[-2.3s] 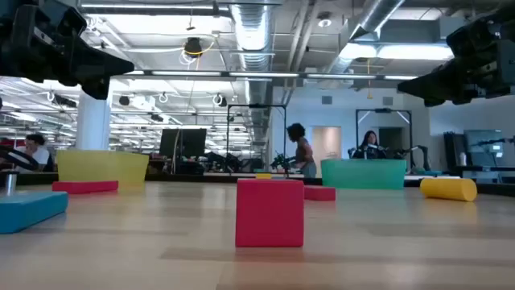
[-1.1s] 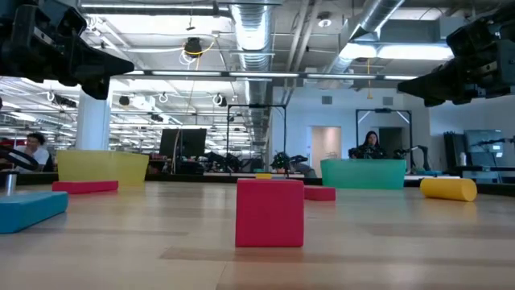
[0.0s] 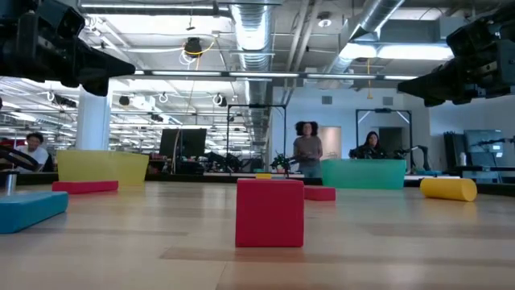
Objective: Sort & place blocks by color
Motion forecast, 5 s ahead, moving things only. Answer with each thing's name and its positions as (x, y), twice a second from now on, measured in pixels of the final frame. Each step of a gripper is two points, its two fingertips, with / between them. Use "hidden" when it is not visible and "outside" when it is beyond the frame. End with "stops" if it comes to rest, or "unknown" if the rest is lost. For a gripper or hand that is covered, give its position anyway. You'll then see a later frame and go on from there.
small yellow cube: (263, 180) (263, 180) (263, 180) (263, 180) (263, 180) (263, 180) (263, 180) (266, 180) (266, 180) (265, 177) (252, 158)
robot's left gripper: (134, 68)/(134, 68) (139, 75)/(139, 75) (142, 97)/(142, 97) (136, 122)/(140, 120) (152, 102)/(158, 99) (194, 124)/(202, 120) (259, 157)/(265, 159) (258, 173)/(262, 177) (261, 177)/(263, 178) (262, 175)/(263, 176) (252, 148)/(254, 149)
robot's right gripper: (400, 91)/(399, 91) (391, 73)/(391, 74) (395, 117)/(397, 120) (405, 139)/(419, 148) (366, 135)/(379, 139) (353, 143)/(365, 144) (357, 143)/(370, 142) (351, 143)/(364, 143) (349, 142)/(361, 143) stops

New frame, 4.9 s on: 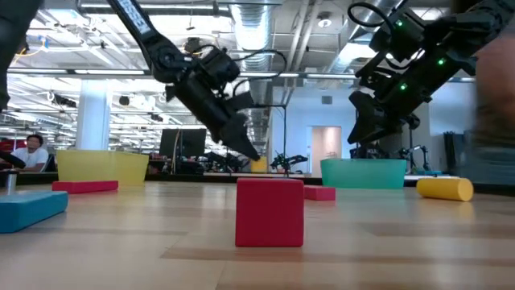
small yellow cube: (258, 164) (201, 136) (136, 129) (119, 140) hidden hidden hidden hidden hidden hidden hidden
yellow cylinder: (445, 188) (446, 188) (445, 188) (446, 188) (447, 188) (445, 188) (444, 188) (445, 188) (432, 182) (365, 147) (319, 120)
robot's left gripper: (255, 156)/(257, 157) (201, 129)/(204, 130) (124, 122)/(130, 124) (115, 140)/(125, 142) (111, 161)/(121, 163) (101, 168)/(113, 171) (120, 145)/(133, 148) (187, 99)/(193, 95) (210, 100)/(213, 96) (248, 121)/(253, 114) (293, 120)/(297, 109)
robot's right gripper: (348, 142)/(360, 143) (344, 139)/(355, 141) (339, 133)/(349, 135) (342, 138)/(351, 140) (342, 141)/(350, 144) (342, 143)/(352, 146) (374, 149)/(385, 153) (428, 165)/(445, 166) (445, 198)/(457, 195) (354, 141)/(355, 143) (315, 128)/(314, 126)

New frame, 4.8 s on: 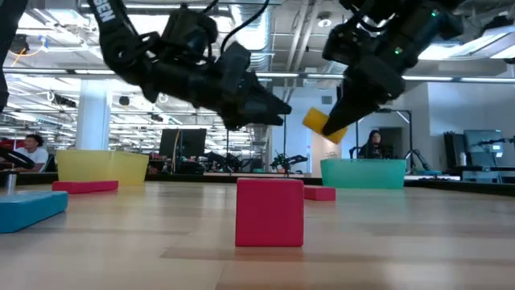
yellow cylinder: (324, 126) (312, 113) (293, 113) (234, 128) hidden hidden hidden hidden hidden hidden hidden
robot's left gripper: (284, 121)/(291, 111) (298, 113)/(300, 103) (298, 112)/(299, 109) (201, 116)/(205, 118) (120, 122)/(129, 127) (110, 117)/(123, 127) (180, 119)/(191, 122) (207, 98)/(211, 102) (215, 82)/(219, 79) (212, 70)/(216, 67) (210, 70)/(215, 70)
robot's right gripper: (322, 133)/(321, 133) (310, 122)/(310, 120) (306, 120)/(307, 119) (329, 150)/(335, 145) (316, 150)/(325, 148) (326, 157)/(335, 157) (394, 165)/(409, 171) (510, 171)/outside outside (493, 174)/(503, 188) outside

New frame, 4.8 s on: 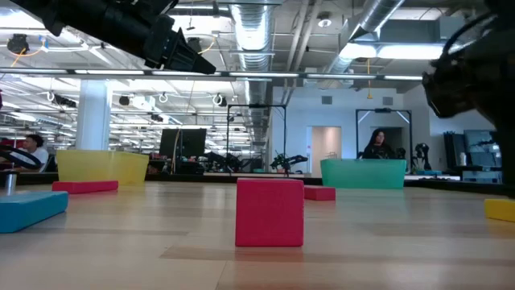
long flat yellow block: (512, 211) (513, 215) (512, 207) (511, 206) (509, 205) (506, 205) (490, 205) (478, 205) stops
robot's left gripper: (210, 71)/(214, 71) (206, 78)/(211, 78) (202, 86)/(206, 87) (199, 92)/(204, 92) (193, 100)/(198, 102) (191, 101)/(197, 103) (197, 96)/(206, 92) (201, 102)/(209, 96) (203, 102)/(208, 98) (204, 99)/(206, 96) (204, 97)/(205, 95)
robot's right gripper: outside outside (497, 147)/(501, 166) outside outside outside (495, 198)/(500, 200) (444, 171)/(445, 171) (492, 177)/(474, 176) (509, 185)/(479, 184) (499, 193)/(471, 185)

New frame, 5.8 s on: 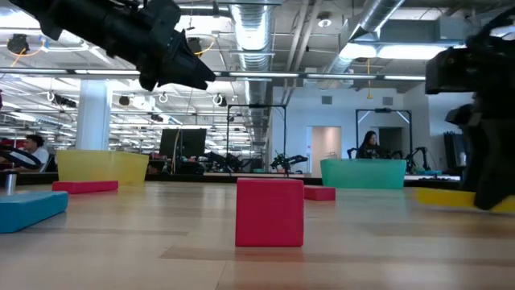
long flat yellow block: (470, 201) (339, 115) (302, 110) (294, 107) (286, 101) (197, 125) (113, 133) hidden hidden hidden hidden
flat red block: (315, 193) (315, 193) (315, 193) (315, 193) (315, 193) (315, 193) (315, 193) (315, 193) (315, 193) (312, 193) (302, 193)
robot's left gripper: (207, 87)/(215, 79) (244, 102)/(250, 81) (270, 109)/(275, 83) (272, 116)/(277, 94) (273, 107)/(273, 105) (179, 108)/(181, 108) (108, 129)/(112, 130) (99, 130)/(110, 133) (117, 128)/(127, 132) (131, 127)/(140, 131) (150, 129)/(156, 133)
robot's right gripper: (468, 202)/(461, 198) (340, 121)/(340, 115) (306, 115)/(307, 108) (295, 109)/(295, 101) (289, 106)/(290, 93) (295, 110)/(304, 93) (294, 112)/(303, 96) (292, 124)/(303, 110) (311, 134)/(322, 135) (306, 156)/(317, 168) (304, 189)/(319, 189)

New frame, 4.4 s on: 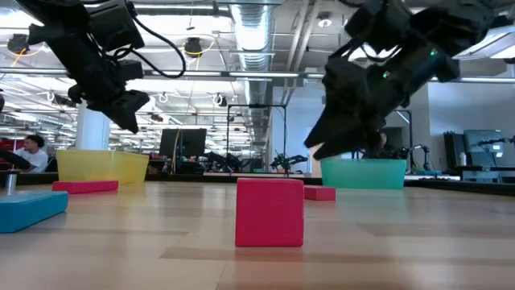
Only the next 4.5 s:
flat red block: (315, 193) (304, 193) (295, 193) hidden hidden (299, 200) (361, 197) (364, 196) (357, 193) (353, 192)
robot's left gripper: (128, 128)/(137, 131) (146, 127)/(154, 131) (154, 130)/(160, 133) stops
robot's right gripper: (305, 147)/(315, 160) (306, 186)/(320, 187) (320, 207)/(331, 204) (322, 163)/(331, 163) (264, 170)/(271, 167) (280, 202)/(281, 187) (352, 153)/(342, 142) (380, 187)/(352, 177) (380, 220)/(360, 212) (324, 147)/(318, 142)

